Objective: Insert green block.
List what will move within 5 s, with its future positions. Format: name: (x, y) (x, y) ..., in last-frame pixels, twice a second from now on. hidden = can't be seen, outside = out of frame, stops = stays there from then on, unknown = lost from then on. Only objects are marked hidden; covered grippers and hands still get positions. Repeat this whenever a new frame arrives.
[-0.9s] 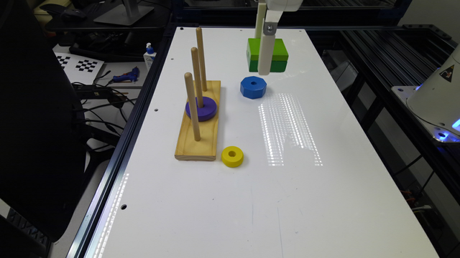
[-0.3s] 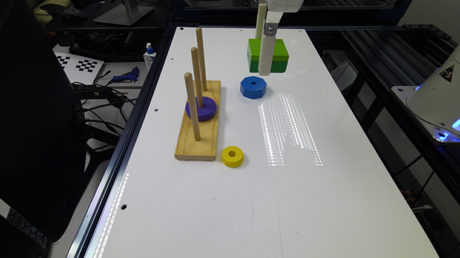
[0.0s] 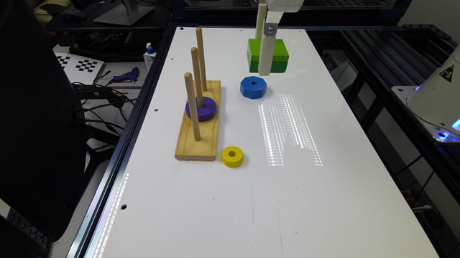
green block: (268, 56) (265, 55) (252, 58) (239, 60) (223, 64) (210, 65) (201, 66) (192, 66) stops
gripper: (257, 52) (254, 52) (241, 54) (228, 57) (214, 60) (202, 61) (198, 59) (183, 61) stops

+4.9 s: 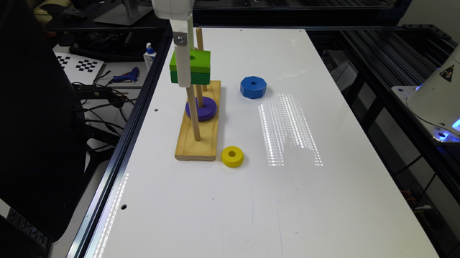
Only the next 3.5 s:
green block: (190, 67) (190, 70) (188, 69) (188, 69) (188, 71) (189, 78) (189, 86) (190, 95)
gripper: (183, 63) (184, 68) (181, 64) (181, 63) (181, 64) (180, 80) (181, 87) (182, 91)

